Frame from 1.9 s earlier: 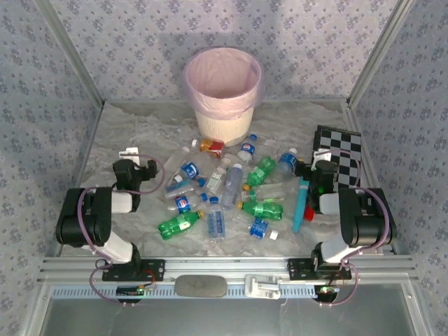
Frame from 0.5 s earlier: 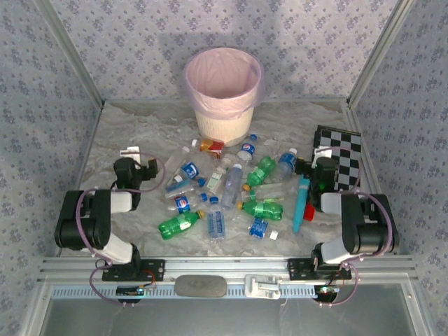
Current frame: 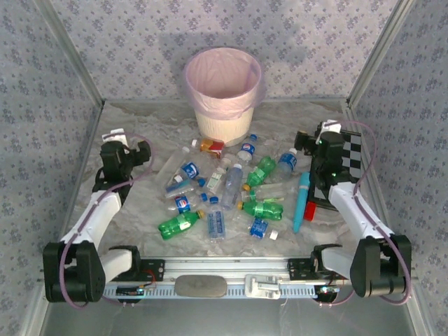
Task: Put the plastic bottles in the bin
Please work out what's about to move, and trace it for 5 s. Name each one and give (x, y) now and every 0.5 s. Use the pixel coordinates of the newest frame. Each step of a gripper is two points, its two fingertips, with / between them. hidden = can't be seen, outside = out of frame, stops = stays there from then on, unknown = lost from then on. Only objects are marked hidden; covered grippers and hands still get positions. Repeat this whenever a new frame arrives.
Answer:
blue-label water bottle: (286, 165) (286, 165) (285, 164) (284, 163) (283, 162) (286, 139) (268, 81) (235, 67) (222, 74) hidden hidden
robot's left gripper: (113, 145)/(139, 139) (153, 156)/(173, 145) (165, 151)/(185, 139) (159, 155)/(179, 142) (158, 156)/(179, 144) (148, 156)/(168, 141) (132, 162)/(149, 145) (127, 170)/(144, 152) (129, 172)/(146, 155) (131, 172)/(148, 155) (137, 156)/(159, 145)
robot's right gripper: (304, 133)/(331, 138) (281, 154)/(303, 165) (277, 155)/(295, 168) (277, 159)/(292, 171) (279, 163)/(290, 171) (282, 147)/(293, 153) (263, 84)/(275, 88) (226, 65)/(238, 66) (215, 75)/(234, 77) (210, 71)/(235, 73) (229, 62)/(255, 65)

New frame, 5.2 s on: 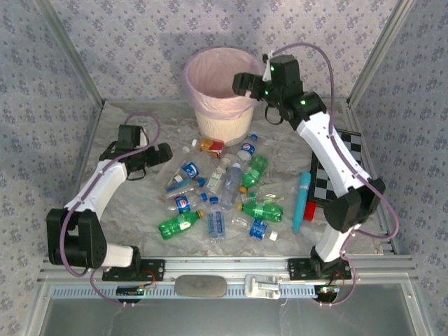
clear square bottle with white cap: (172, 165) (172, 165) (169, 164) (166, 162) (170, 134) (176, 98) (182, 63) (207, 40) (220, 64) (221, 72) hidden
robot's left gripper: (143, 157)/(166, 150) (158, 158)/(182, 158) (157, 159)/(179, 160) (158, 161)/(176, 162) (157, 159)/(169, 160) (150, 115)/(164, 114) (167, 62)/(181, 61) (202, 32)/(214, 31) (215, 61)/(227, 60) (211, 67)/(229, 66) (209, 59)/(233, 59)
robot's right gripper: (238, 80)/(264, 84) (261, 111)/(286, 119) (257, 121)/(281, 129) (256, 122)/(280, 130) (257, 122)/(280, 130) (258, 123)/(281, 131) (258, 126)/(282, 134) (263, 133)/(287, 142) (272, 135)/(295, 145) (276, 136)/(299, 146) (276, 137)/(299, 147)

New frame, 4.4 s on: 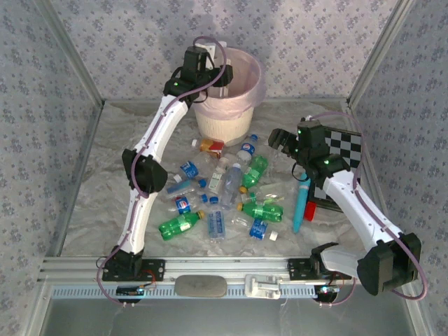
green bottle with yellow cap: (254, 173) (254, 173) (254, 173) (254, 173) (254, 173) (257, 169) (263, 159) (269, 148) (274, 115) (260, 68) (232, 77)
robot's left gripper: (212, 66)/(228, 66) (208, 61)/(233, 61) (201, 54)/(228, 56) (168, 126)/(194, 126) (163, 158)/(186, 149) (163, 153)/(185, 142) (159, 152)/(181, 140) (158, 152)/(180, 140) (151, 155)/(171, 142) (139, 161)/(158, 146) (133, 167)/(152, 151)
robot's right gripper: (275, 136)/(299, 145) (276, 137)/(299, 147) (274, 140)/(297, 150) (267, 154)/(287, 166) (254, 161)/(271, 170) (249, 163)/(263, 171) (249, 163)/(260, 170) (256, 151)/(266, 158) (273, 102)/(284, 109) (252, 49)/(263, 55) (225, 66)/(236, 70)

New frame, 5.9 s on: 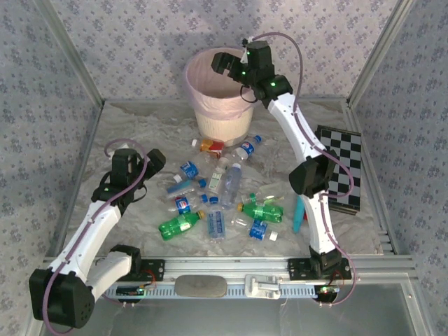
blue-label water bottle: (193, 167) (193, 167) (193, 167) (193, 167) (193, 167) (192, 167) (183, 154) (179, 122) (189, 85) (214, 67) (222, 73)
robot's left gripper: (137, 167)/(156, 152) (152, 157)/(173, 147) (176, 150)/(199, 154) (184, 152)/(205, 160) (188, 158)/(205, 166) (190, 159)/(201, 165) (183, 152)/(195, 158) (169, 118)/(183, 121) (180, 58)/(193, 59) (211, 38)/(223, 39) (217, 60)/(231, 61)
robot's right gripper: (216, 60)/(238, 67) (238, 71)/(262, 78) (266, 125)/(289, 135) (266, 135)/(287, 146) (266, 135)/(287, 146) (266, 135)/(287, 146) (265, 135)/(286, 147) (264, 135)/(285, 147) (264, 139)/(284, 151) (265, 140)/(285, 151) (269, 138)/(289, 150)

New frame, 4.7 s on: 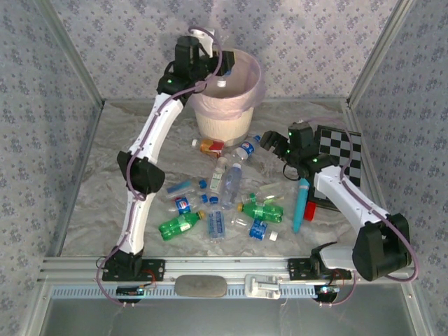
blue-label water bottle: (223, 60) (222, 81) hidden hidden hidden hidden hidden hidden hidden hidden hidden
Pepsi bottle with blue cap: (245, 149) (245, 149) (245, 149) (245, 149) (245, 149) (245, 149) (245, 149) (246, 150) (260, 142) (271, 93) (242, 70)
robot's left gripper: (217, 48)/(230, 49) (214, 60)/(234, 61) (213, 57)/(237, 59) (198, 55)/(225, 58) (150, 120)/(175, 114) (148, 156)/(168, 142) (151, 152)/(170, 137) (150, 151)/(169, 136) (147, 151)/(166, 135) (139, 152)/(158, 136) (141, 158)/(159, 142)
robot's right gripper: (266, 139)/(286, 151) (269, 139)/(290, 151) (269, 139)/(290, 151) (266, 143)/(285, 155) (247, 139)/(265, 151) (239, 142)/(252, 156) (239, 144)/(249, 156) (242, 147)/(249, 155) (255, 141)/(263, 147) (263, 92)/(274, 96) (234, 65)/(246, 68)

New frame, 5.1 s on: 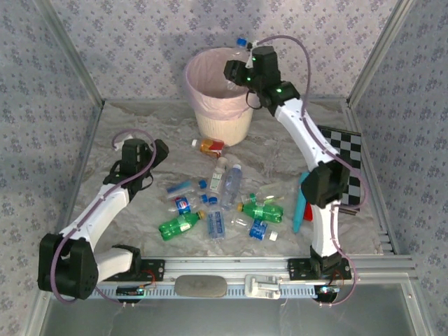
Pepsi bottle with blue cap: (237, 65) (225, 71) hidden hidden hidden hidden hidden hidden hidden hidden hidden
clear bottle with green neck band: (265, 194) (265, 194) (265, 194) (265, 194) (265, 194) (265, 194) (265, 195) (264, 193) (264, 190) (264, 189) (267, 185)
green bottle with yellow cap: (261, 211) (261, 211) (261, 211) (261, 211) (261, 211) (261, 211) (261, 212) (261, 216) (260, 220) stops
blue-label water bottle: (254, 228) (254, 228) (254, 228) (254, 228) (254, 228) (254, 228) (254, 229) (252, 233) (251, 236) stops
robot's left gripper: (140, 158)/(158, 142) (140, 161)/(159, 146) (146, 162)/(165, 147) (160, 161)/(180, 149) (168, 170)/(189, 161) (175, 177)/(198, 170) (177, 177)/(199, 169) (182, 171)/(204, 164) (176, 174)/(198, 167) (175, 174)/(198, 167) (165, 172)/(188, 164)
robot's right gripper: (229, 66)/(240, 68) (214, 70)/(232, 75) (214, 69)/(237, 75) (243, 99)/(268, 104) (260, 170)/(284, 175) (265, 190)/(288, 198) (264, 188)/(285, 200) (260, 178)/(280, 190) (258, 176)/(277, 187) (261, 177)/(278, 186) (265, 172)/(276, 181)

